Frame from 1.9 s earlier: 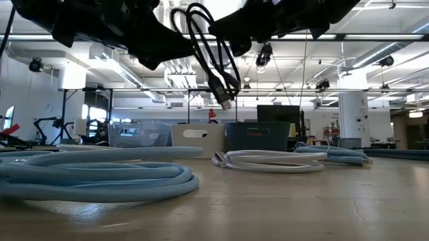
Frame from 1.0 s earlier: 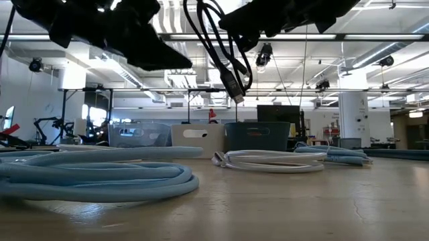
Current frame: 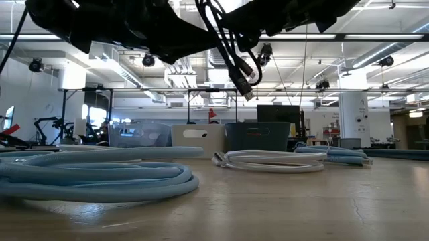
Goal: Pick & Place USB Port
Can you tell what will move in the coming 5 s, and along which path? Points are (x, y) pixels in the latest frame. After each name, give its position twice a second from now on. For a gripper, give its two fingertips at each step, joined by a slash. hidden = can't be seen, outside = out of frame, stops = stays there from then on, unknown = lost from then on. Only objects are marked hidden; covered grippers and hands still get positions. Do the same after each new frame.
black coiled cable: (230, 46) (229, 48) (229, 50) (228, 52) (225, 51) (221, 58) (198, 58) (157, 67) (152, 107) (156, 130) (157, 139)
robot's left gripper: (216, 45)/(215, 41) (215, 54)/(215, 51) (215, 61)/(215, 56) (216, 53)/(222, 46) (221, 47)/(222, 44) (218, 52)/(218, 52) (193, 54)/(194, 54) (151, 58)/(152, 58) (145, 109)/(146, 109) (142, 133)/(144, 133) (141, 114)/(147, 114)
robot's right gripper: (223, 23)/(223, 24) (224, 25)/(223, 26) (227, 28)/(226, 29) (225, 29)/(224, 30) (224, 25)/(224, 26) (231, 45)/(228, 48) (233, 59)/(232, 62) (233, 58)/(232, 61) (235, 56)/(232, 59) (247, 72)/(244, 74) (247, 72)/(243, 74)

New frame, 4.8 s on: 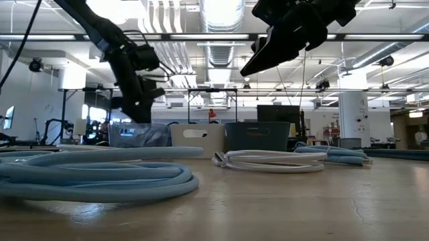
white coiled cable: (98, 154) (98, 154) (98, 154) (98, 154) (97, 153) (97, 155) (140, 121) (180, 103) (201, 110) (212, 119) (209, 131)
translucent plastic bin: (139, 141) (139, 141) (139, 141) (139, 141) (139, 141) (140, 141) (146, 141) (149, 141) stops
robot's left gripper: (141, 125)/(146, 124) (150, 99)/(155, 96) (156, 96)/(159, 92) (128, 118)/(132, 116) (113, 147)/(118, 146) (108, 155)/(112, 154) (154, 112)/(155, 111) (190, 40)/(191, 39) (215, 74)/(216, 73) (217, 112)/(218, 111) (215, 121)/(218, 118)
robot's right gripper: (247, 72)/(244, 74) (248, 73)/(244, 75) (260, 92)/(257, 95) stops

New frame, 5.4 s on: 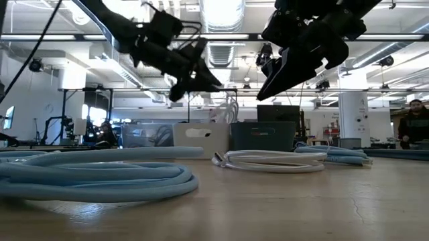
white coiled cable: (219, 120) (212, 137) stops
white coiled cable: (269, 161) (269, 161) (269, 161) (269, 161) (268, 161) (266, 161) (265, 140) (265, 114) (264, 93) (262, 91) (255, 92)
robot's left gripper: (215, 90)/(218, 86) (210, 92)/(213, 89) (221, 80)/(223, 75) (226, 72)/(228, 67) (226, 72)/(228, 67) (226, 72)/(228, 67) (226, 72)/(228, 67) (226, 72)/(228, 67) (226, 72)/(228, 66) (224, 76)/(227, 70) (221, 79)/(224, 75)
robot's right gripper: (265, 96)/(260, 98) (267, 99)/(262, 101) (261, 99)/(255, 102) (244, 139)/(241, 137) (246, 164)/(242, 160) (250, 164)/(248, 163) (250, 143)/(249, 142) (256, 111)/(255, 110) (266, 76)/(267, 75) (264, 73)/(265, 72) (258, 69)/(260, 67)

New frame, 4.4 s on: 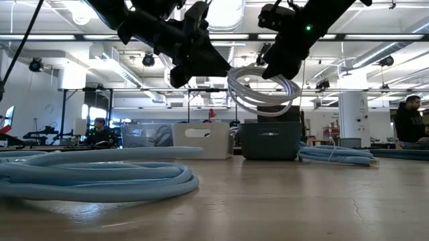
white coiled cable: (263, 91) (256, 92) (249, 93) (246, 94) (245, 95) (244, 96) (235, 105) (224, 116) (214, 128) (211, 133) (210, 136)
robot's left gripper: (224, 75)/(227, 70) (221, 79)/(225, 75) (218, 81)/(219, 79) (216, 83)/(216, 82) (216, 82)/(216, 82) (215, 82)/(216, 82) (210, 69)/(211, 69) (197, 93)/(197, 93) (190, 123)/(192, 122) (186, 123)/(190, 122) (205, 103)/(208, 101)
robot's right gripper: (265, 75)/(266, 73) (259, 69)/(260, 67) (255, 69)/(257, 68) (254, 69)/(255, 68) (255, 73)/(258, 70) (257, 65)/(261, 60) (284, 47)/(288, 45) (286, 49)/(290, 47) stops

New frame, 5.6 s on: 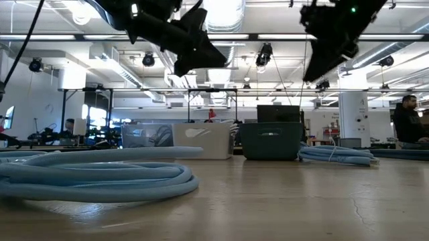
robot's left gripper: (221, 66)/(223, 62) (222, 60)/(225, 57) (224, 53)/(227, 50) (226, 46)/(228, 42) (227, 44)/(229, 40) (227, 44)/(229, 40) (227, 44)/(229, 40) (227, 44)/(229, 40) (227, 44)/(229, 40) (227, 44)/(229, 40) (225, 51)/(227, 48)
robot's right gripper: (305, 79)/(310, 79) (336, 119)/(336, 121) (341, 133)/(338, 135) (348, 154)/(346, 153) (356, 162)/(354, 161) (354, 152)/(354, 152) (353, 156)/(353, 156) (346, 149)/(346, 149) (336, 144)/(336, 144) (333, 140)/(333, 140) (331, 137)/(331, 137)

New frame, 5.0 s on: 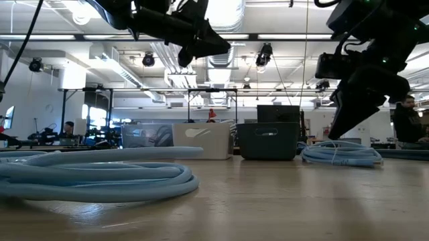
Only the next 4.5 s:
light blue coiled cable: (342, 154) (342, 154) (342, 154) (340, 151) (334, 139) (327, 126) (311, 104) (289, 75) (274, 90) (262, 116)
robot's left gripper: (225, 51)/(227, 48) (225, 51)/(227, 48) (225, 52)/(227, 48) (224, 54)/(227, 50) (224, 53)/(227, 50) (224, 53)/(227, 50) (224, 53)/(227, 49) (225, 53)/(227, 49) (232, 45)/(234, 40) (233, 42)/(235, 38)
robot's right gripper: (331, 137)/(331, 137) (330, 137)/(330, 137) (339, 149)/(338, 147) (349, 170)/(347, 167) (338, 137)/(337, 137) (318, 120)/(317, 120) (346, 131)/(345, 131) (313, 94)/(312, 93) (264, 89)/(264, 89) (256, 116)/(256, 116)

